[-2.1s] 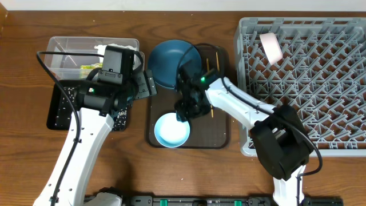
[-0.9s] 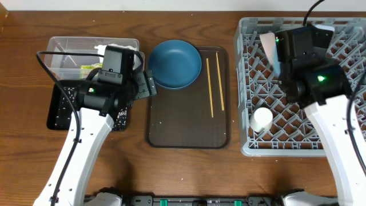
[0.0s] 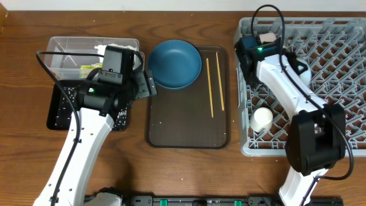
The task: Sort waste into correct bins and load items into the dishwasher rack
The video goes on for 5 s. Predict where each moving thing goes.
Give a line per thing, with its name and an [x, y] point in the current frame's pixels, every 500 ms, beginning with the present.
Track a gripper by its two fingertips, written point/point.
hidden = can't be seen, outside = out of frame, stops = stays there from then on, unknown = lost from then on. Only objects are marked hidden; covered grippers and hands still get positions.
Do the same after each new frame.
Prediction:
small light blue bowl: [300, 72] [291, 79] [279, 93] hidden [280, 94] stops
large dark blue bowl: [174, 64] [174, 64] [174, 64] [174, 64] [175, 66] [187, 70] [241, 41] [289, 25] [328, 26] [345, 28] [328, 31]
robot's right gripper: [305, 67]/[305, 67] [290, 74]/[297, 70] [259, 75]/[278, 63] [205, 48]/[222, 46] [196, 71]/[208, 71] [203, 76]/[203, 76] [245, 39]/[245, 39] [355, 22]/[355, 22] outside [358, 12]/[358, 12] [340, 18]/[342, 16]

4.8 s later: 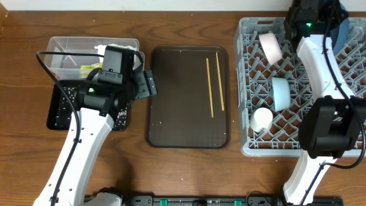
large dark blue bowl: [334, 30] [320, 32] hidden [288, 43] stops
wooden chopstick: [210, 88] [210, 88] [210, 88] [210, 88] [210, 88] [210, 88] [210, 88] [209, 88] [209, 92] [235, 62] [253, 65]
robot's right gripper: [347, 14]/[347, 14] [326, 26]/[333, 21] [311, 19]/[340, 7] [292, 6]/[330, 2] [248, 25]/[280, 20] [193, 55]/[217, 49] [202, 80]/[214, 78] [207, 87]/[210, 87] [210, 91]/[210, 91] [238, 57]/[238, 57] [254, 59]/[254, 59]

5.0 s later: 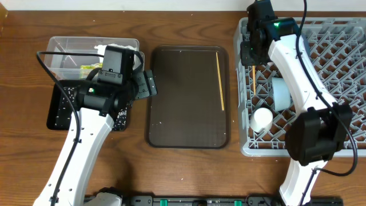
wooden chopstick: [220, 81] [220, 81] [220, 81] [220, 81] [220, 81] [218, 84] [225, 69] [242, 47] [251, 61] stops
robot's right gripper: [254, 59]/[254, 59] [248, 56]/[264, 55] [213, 54]/[226, 52] [211, 77]/[220, 76] [215, 83]/[224, 82] [219, 89]/[219, 89] [217, 80]/[217, 80] [256, 52]/[256, 52] [246, 58]/[261, 57] [246, 56]/[265, 55] [267, 63]/[306, 59]

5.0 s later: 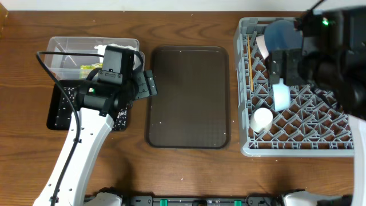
robot's left gripper: [128, 85]/[154, 79] [128, 85]/[154, 79] [128, 85]/[154, 79] [128, 85]/[154, 79] [128, 85]/[154, 79] [128, 85]/[154, 79] [128, 85]/[154, 79] [115, 80]/[140, 76] [106, 112]/[132, 111] [103, 118]/[130, 117] [102, 118]/[129, 117]
robot's right gripper: [267, 63]/[306, 59] [290, 87]/[336, 85] [285, 79]/[324, 79] [268, 111]/[301, 108] [265, 116]/[296, 113] stops

